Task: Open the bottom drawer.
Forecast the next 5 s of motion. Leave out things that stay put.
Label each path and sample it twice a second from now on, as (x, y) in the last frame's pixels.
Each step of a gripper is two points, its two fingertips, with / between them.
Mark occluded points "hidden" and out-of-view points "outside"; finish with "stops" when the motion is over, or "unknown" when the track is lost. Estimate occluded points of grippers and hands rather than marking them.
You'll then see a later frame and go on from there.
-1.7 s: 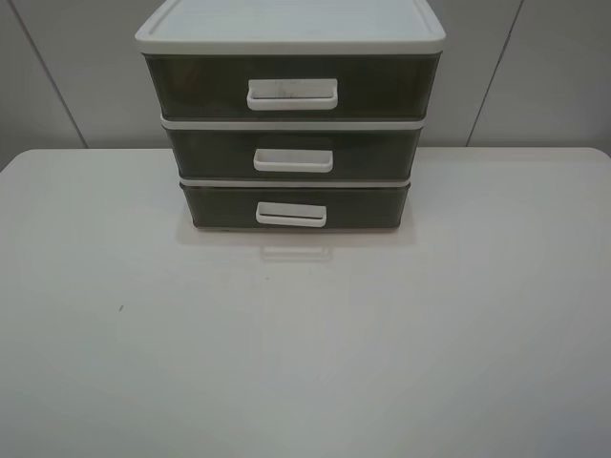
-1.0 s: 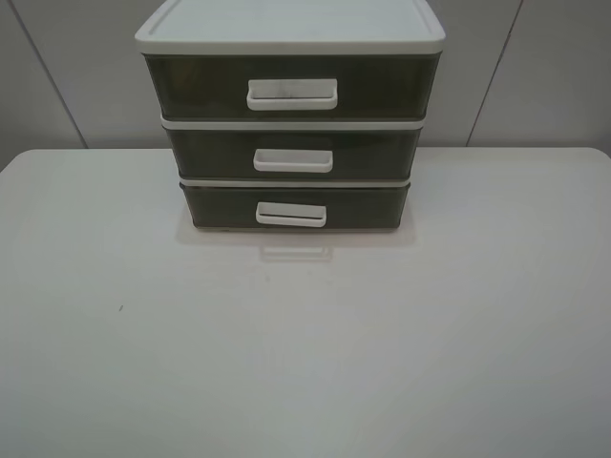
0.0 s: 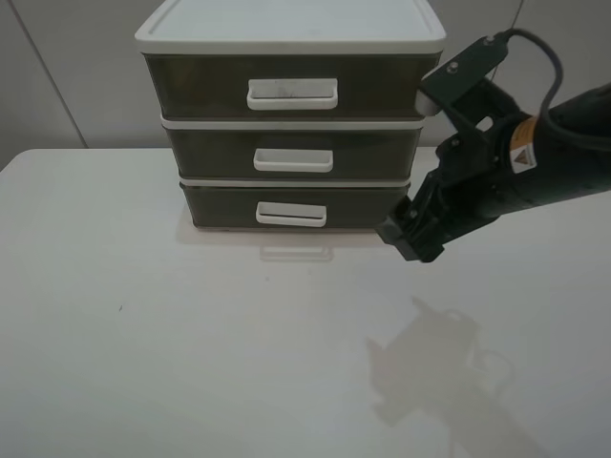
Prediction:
black robot gripper: (376, 231)/(378, 226) (344, 256)/(346, 251) (312, 281)/(314, 276) (296, 290)/(297, 285) (297, 283)/(299, 278) (292, 266)/(298, 250) (275, 277)/(305, 213) (271, 273)/(299, 210) (271, 271)/(298, 208) (279, 276)/(296, 210) (287, 267)/(299, 204)

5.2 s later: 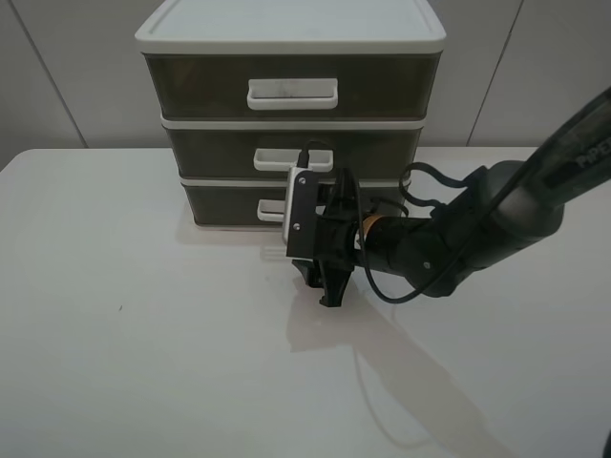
translucent brown drawer with white handle: (295, 185) (295, 185) (295, 185) (295, 185) (295, 185) (295, 185) (295, 188) (297, 201) (297, 212) (292, 224) (288, 233)
black robot gripper: (292, 261)/(302, 200) (298, 264)/(306, 205) (299, 264)/(307, 206) (297, 261)/(307, 204) (295, 257)/(304, 206) (297, 232)/(301, 213) (300, 231)/(301, 219) (305, 249)/(306, 238) (304, 265)/(305, 254) (296, 285)/(297, 274) (287, 300)/(289, 288)

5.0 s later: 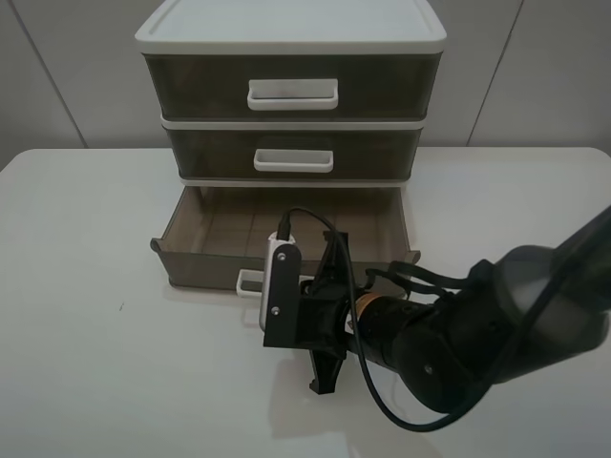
black robot gripper: (287, 300)/(289, 288) (290, 306)/(292, 295) (293, 311)/(295, 299) (294, 318)/(298, 291) (289, 334)/(302, 264) (291, 324)/(307, 249) (298, 275)/(335, 190) (304, 226)/(362, 131) (390, 216)/(430, 82) (423, 139)/(425, 122) outside

